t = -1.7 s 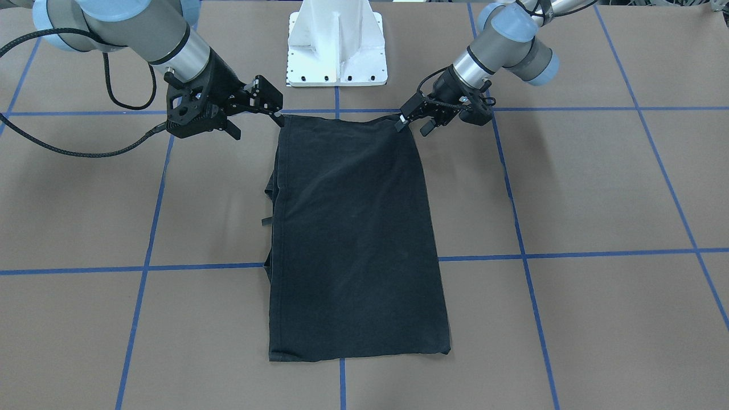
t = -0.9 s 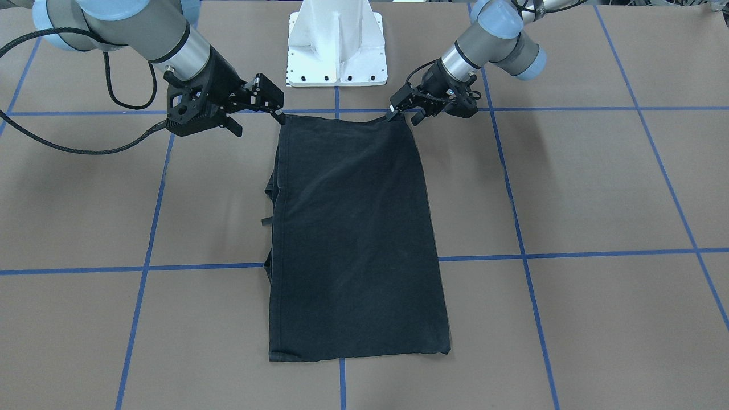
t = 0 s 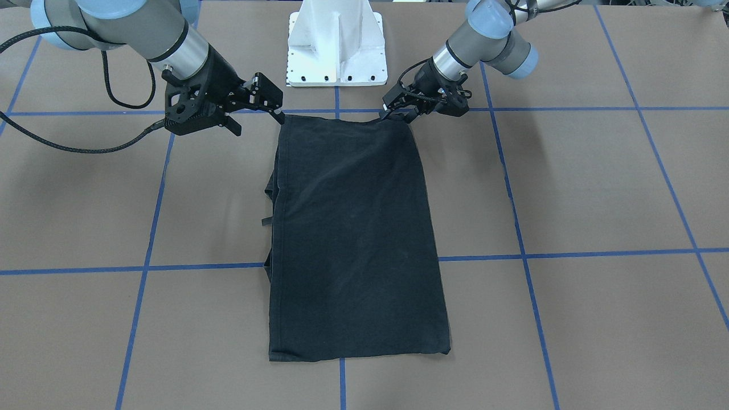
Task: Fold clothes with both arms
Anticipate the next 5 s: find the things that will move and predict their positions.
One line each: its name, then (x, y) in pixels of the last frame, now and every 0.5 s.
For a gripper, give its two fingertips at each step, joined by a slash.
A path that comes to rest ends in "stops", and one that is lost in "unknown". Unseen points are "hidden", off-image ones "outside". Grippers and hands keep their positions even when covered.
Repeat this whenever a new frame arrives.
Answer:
robot's left gripper: (404, 122)/(380, 118) (403, 123)/(381, 119) (392, 123)/(386, 122) (385, 114)/(384, 113) (384, 109)/(383, 109) stops
robot's right gripper: (282, 121)/(242, 132) (282, 121)/(242, 132) (281, 121)/(241, 132) (279, 122)/(240, 132) (296, 118)/(259, 122) (315, 113)/(281, 113) (312, 121)/(279, 120) (308, 127)/(275, 125) stops

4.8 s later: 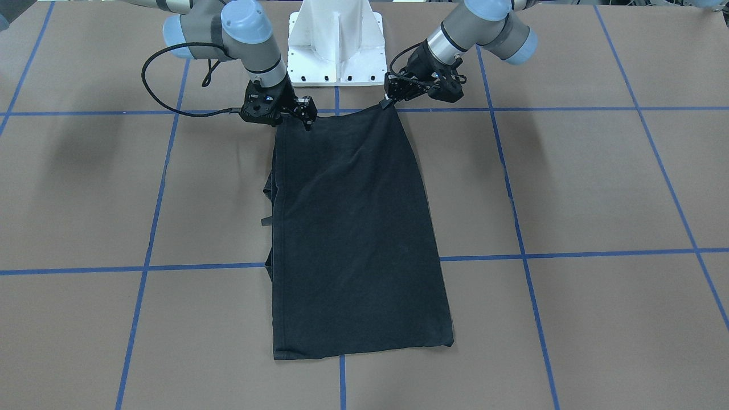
black garment: (354, 239) (354, 239) (354, 239) (354, 239) (354, 239) (354, 239) (354, 239) (353, 226) (351, 212) (349, 198) (346, 184)
robot's left gripper: (382, 108)/(382, 108) (382, 108)/(381, 108) (381, 108)/(380, 108) (381, 108)/(380, 108) (381, 108)/(380, 108) (381, 108)/(380, 108) (381, 108)/(380, 108) (380, 104)/(379, 104) (387, 90)/(386, 90) (396, 74)/(395, 74) (394, 63)/(394, 62)
robot's right gripper: (308, 128)/(276, 125) (306, 128)/(276, 125) (305, 127)/(275, 124) (304, 127)/(274, 123) (300, 128)/(280, 125) (298, 128)/(286, 126) (293, 128)/(292, 127) (295, 118)/(294, 118) (285, 95)/(284, 95) (276, 67)/(275, 67) (279, 62)/(278, 62)

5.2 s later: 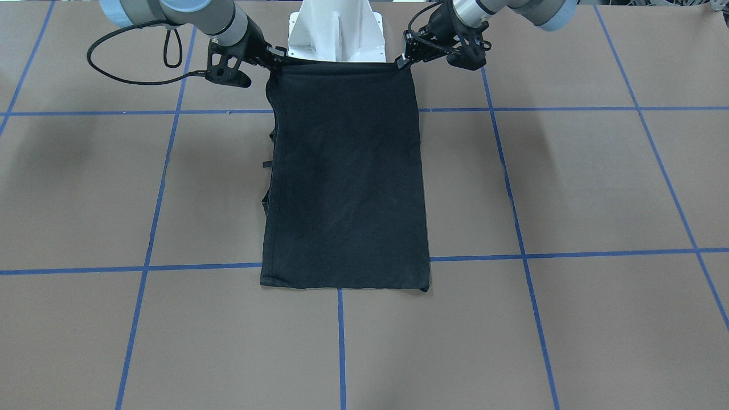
black garment: (345, 179) (345, 198) (344, 217) (344, 226) stops
robot's left gripper: (400, 69)/(399, 69) (395, 115)/(394, 115) (421, 198)/(420, 198) (426, 243)/(425, 243) (434, 253)/(418, 256) (449, 252)/(416, 260) (463, 248)/(430, 254) (475, 237)/(441, 240) stops
robot's right gripper: (278, 71)/(277, 71) (275, 108)/(274, 108) (267, 173)/(266, 172) (279, 228)/(278, 228) (280, 244)/(271, 241) (281, 256)/(248, 245) (314, 236)/(274, 236) (333, 212)/(295, 222) (338, 204)/(307, 213) (324, 205)/(320, 206) (311, 213)/(311, 213)

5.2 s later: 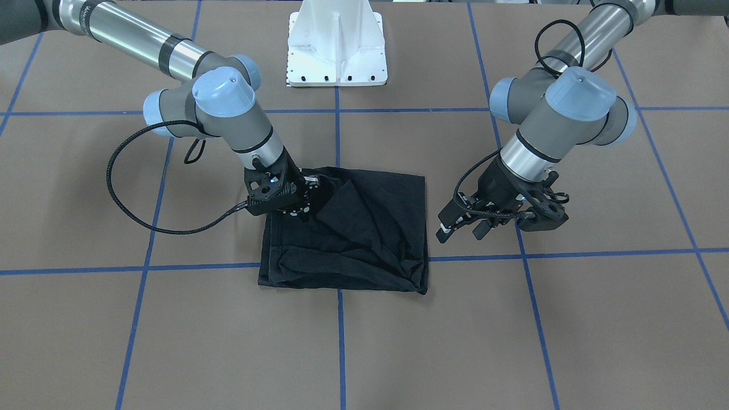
black garment: (345, 230) (345, 230) (345, 230) (345, 230) (345, 230) (345, 231) (345, 231) (333, 239) stops
robot's left gripper: (475, 237)/(441, 240) (475, 238)/(441, 240) (476, 237)/(442, 240) (476, 237)/(442, 240) (476, 237)/(443, 240) (476, 237)/(443, 240) (475, 237)/(441, 240) (474, 238)/(440, 240) (473, 237)/(440, 240) (490, 241)/(455, 242) (576, 244)/(537, 238)
robot's right gripper: (307, 218)/(307, 218) (324, 207)/(321, 208) (345, 190)/(318, 203) (348, 185)/(325, 196) (344, 186)/(328, 194) (332, 196)/(331, 197) (312, 216)/(311, 216) (276, 252)/(274, 252) (280, 258)/(257, 265) (271, 253)/(224, 266) (191, 246)/(136, 259)

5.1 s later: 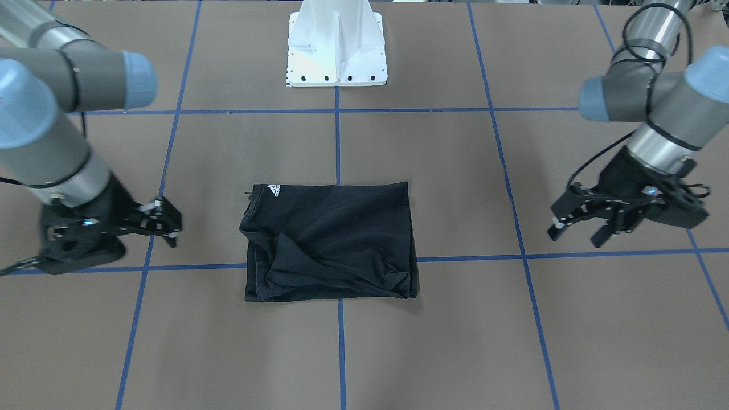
robot's left gripper: (589, 244)/(549, 237) (718, 238)/(668, 227) outside outside outside outside outside outside outside stops
robot's right gripper: (178, 244)/(122, 257) (72, 209)/(14, 221) outside outside outside outside outside outside outside stops

